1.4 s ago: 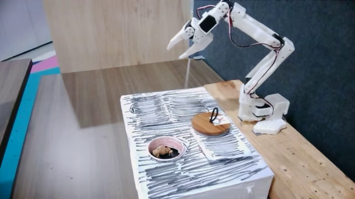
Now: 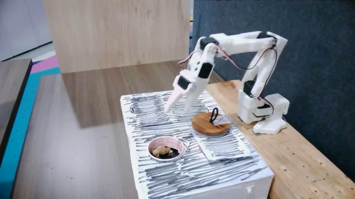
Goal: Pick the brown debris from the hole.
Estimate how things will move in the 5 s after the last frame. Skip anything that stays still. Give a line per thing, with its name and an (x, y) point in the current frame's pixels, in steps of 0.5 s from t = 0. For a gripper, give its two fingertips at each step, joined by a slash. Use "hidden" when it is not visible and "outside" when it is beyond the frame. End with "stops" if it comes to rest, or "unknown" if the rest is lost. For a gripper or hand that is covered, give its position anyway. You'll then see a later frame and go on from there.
gripper: (182, 115)/(170, 106) (170, 137)/(158, 127) (159, 138)/(150, 127) (163, 144)/(158, 133) (168, 148)/(164, 141) (173, 156)/(171, 152) (166, 147)/(164, 140) (168, 152)/(164, 143) (166, 163)/(161, 153) (164, 164)/(161, 156) (163, 162)/(163, 161)

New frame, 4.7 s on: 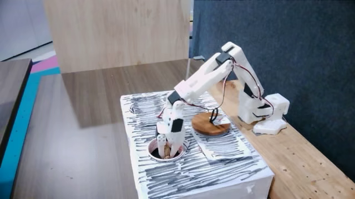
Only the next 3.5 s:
brown debris lump: (167, 151) (163, 142) (166, 111) (169, 79) (174, 65) (181, 109) stops
gripper: (163, 162)/(163, 161) (159, 149)/(159, 148) (155, 79)/(155, 78) (163, 62)/(163, 61) (163, 62)/(164, 60) (163, 63)/(163, 53) stops

